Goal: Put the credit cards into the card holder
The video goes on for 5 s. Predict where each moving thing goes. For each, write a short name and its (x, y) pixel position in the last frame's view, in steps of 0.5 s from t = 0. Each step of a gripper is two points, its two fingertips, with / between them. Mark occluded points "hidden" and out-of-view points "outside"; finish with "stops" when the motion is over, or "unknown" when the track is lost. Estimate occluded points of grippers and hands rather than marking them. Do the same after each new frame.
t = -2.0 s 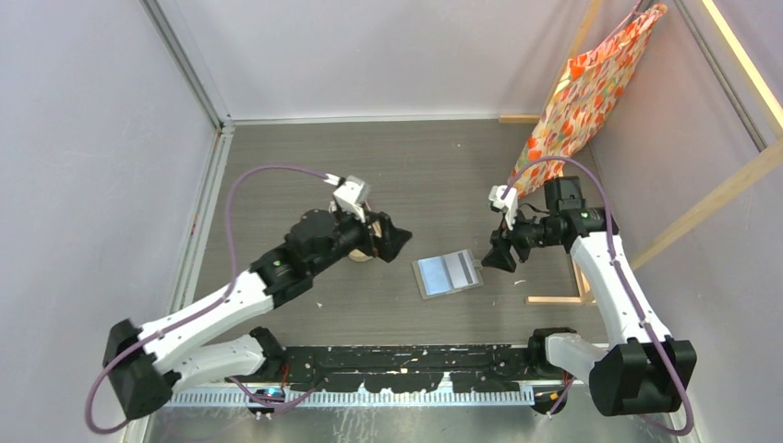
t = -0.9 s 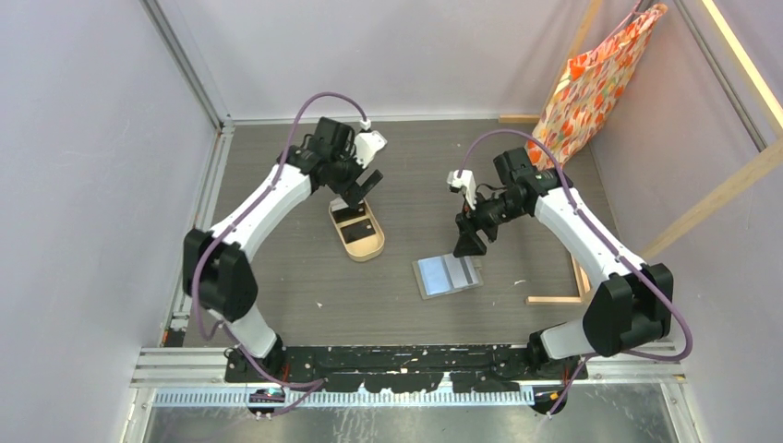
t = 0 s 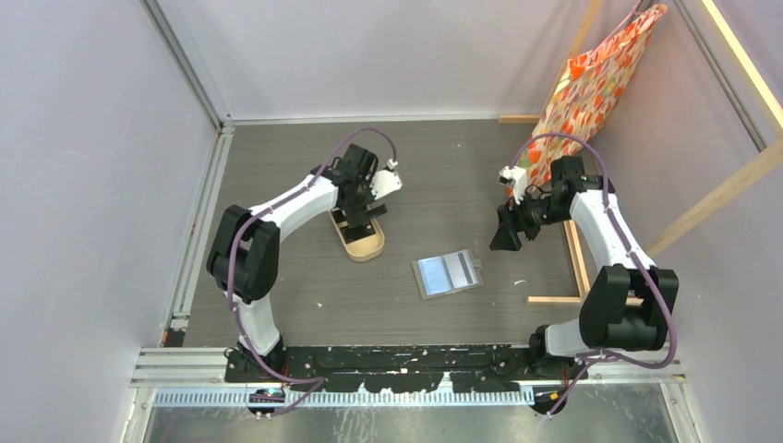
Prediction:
robot's left gripper: (344, 188)/(358, 219) (341, 183)/(354, 214) (342, 183)/(354, 210) (343, 185)/(353, 208) (344, 187)/(353, 209) (346, 191)/(353, 208) (347, 189)/(354, 204) (350, 192)/(354, 200) (349, 186)/(358, 208) (347, 192)/(355, 213) (345, 194)/(352, 209)

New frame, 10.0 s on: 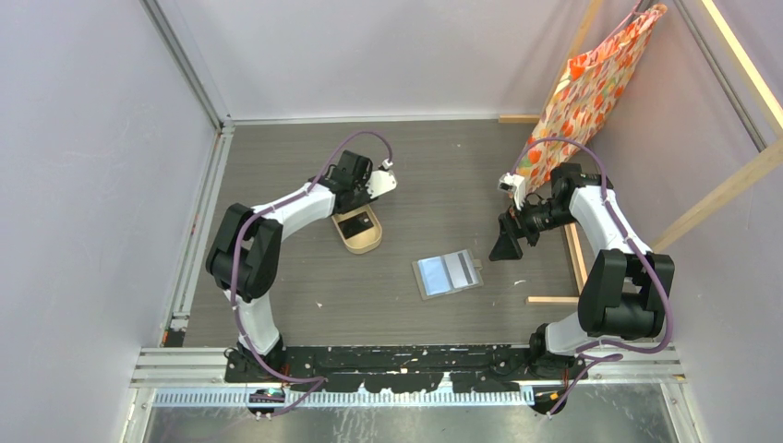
robot's left gripper: (343, 190)/(348, 202) (343, 190)/(348, 200) (341, 189)/(347, 200) (341, 187)/(347, 199) (343, 191)/(345, 196) (345, 194)/(346, 195) (347, 196)/(347, 197) (349, 187)/(349, 187) (373, 183)/(374, 183) (424, 210)/(424, 210) (447, 224)/(448, 224)
robot's right gripper: (491, 257)/(502, 239) (491, 257)/(501, 240) (490, 257)/(501, 240) (490, 257)/(501, 240) (490, 257)/(501, 240) (490, 257)/(501, 241) (490, 258)/(501, 241) (491, 258)/(501, 241) (491, 253)/(503, 234) (475, 231)/(485, 222) (457, 225)/(468, 224)

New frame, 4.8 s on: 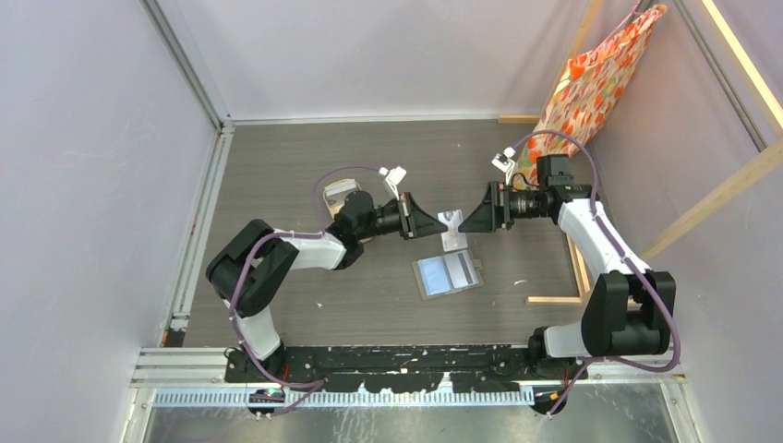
white credit card: (453, 230) (453, 222) (453, 220) (453, 220) (443, 235) (426, 273) (433, 281) (437, 278) stops
robot's left gripper: (445, 226)/(445, 226) (446, 220)/(446, 220) (438, 227)/(444, 223) (443, 225)/(447, 223) (429, 228)/(430, 228) (423, 274)/(423, 274) (430, 279)/(431, 279) stops
robot's right gripper: (459, 229)/(469, 226) (453, 226)/(456, 227) (452, 228)/(452, 228) (452, 228)/(452, 228) (458, 234)/(467, 227) (472, 262)/(480, 251) (470, 263)/(472, 262) (475, 270)/(477, 269) stops

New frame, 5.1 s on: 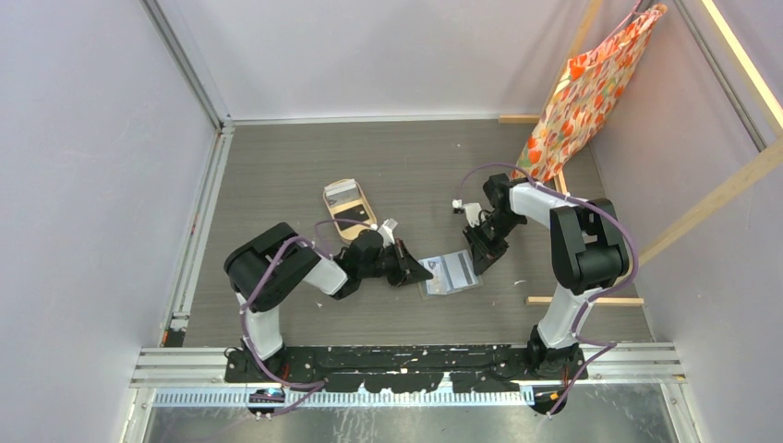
robot's right gripper: (476, 273)/(478, 272) (476, 274)/(478, 273) (475, 274)/(477, 272) (475, 274)/(478, 273) (475, 274)/(478, 273) (475, 274)/(477, 273) (475, 275)/(477, 273) (473, 273)/(478, 270) (464, 263)/(467, 261) (451, 270)/(452, 270) (453, 272)/(454, 272)

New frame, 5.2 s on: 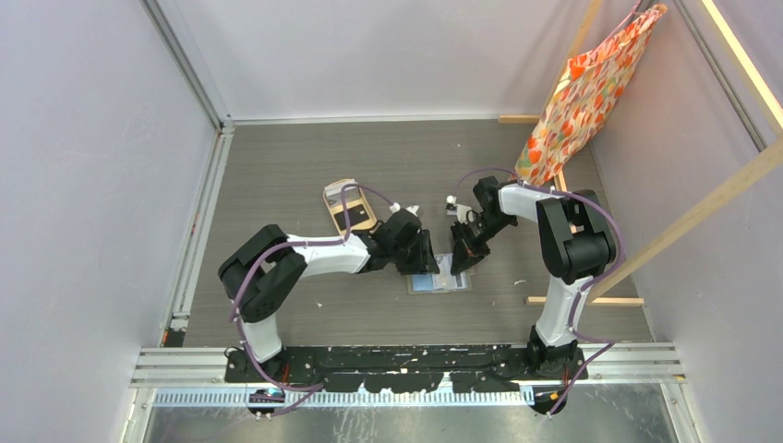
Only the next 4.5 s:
robot's left gripper: (427, 272)/(438, 271) (429, 273)/(438, 272) (436, 273)/(445, 272) (443, 272)/(452, 271) (447, 271)/(456, 269) (444, 275)/(453, 274) (454, 276)/(461, 274) (424, 230)/(435, 233) (360, 151)/(388, 173) (353, 156)/(366, 184)
robot's right gripper: (453, 272)/(454, 272) (455, 263)/(457, 262) (468, 274)/(468, 274) (470, 273)/(471, 272) (472, 266)/(474, 265) (471, 270)/(473, 269) (468, 271)/(470, 270) (481, 246)/(487, 241) (471, 233)/(478, 214) (475, 238)/(482, 223)

